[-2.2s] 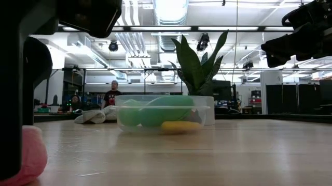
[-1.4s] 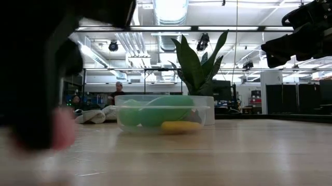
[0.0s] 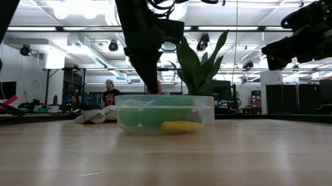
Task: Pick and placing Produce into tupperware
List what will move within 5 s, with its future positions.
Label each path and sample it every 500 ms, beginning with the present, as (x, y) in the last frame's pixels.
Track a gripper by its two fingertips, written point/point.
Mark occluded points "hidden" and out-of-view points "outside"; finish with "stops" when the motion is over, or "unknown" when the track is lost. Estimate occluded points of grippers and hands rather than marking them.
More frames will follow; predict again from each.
robot's left gripper: (154, 90)/(155, 90) (176, 76)/(178, 76) outside outside outside outside (74, 25)/(74, 25) (76, 39)/(76, 39) (77, 43)/(77, 43) (72, 45)/(72, 45) (72, 46)/(72, 46)
robot's right gripper: (265, 49)/(262, 51) (265, 49)/(262, 51) (262, 35)/(259, 37) (261, 37)/(258, 38) (261, 34)/(258, 36) (261, 35)/(258, 36) (259, 37)/(257, 38) (260, 35)/(258, 37) (264, 39)/(261, 41) (265, 46)/(263, 48) (265, 48)/(263, 49)

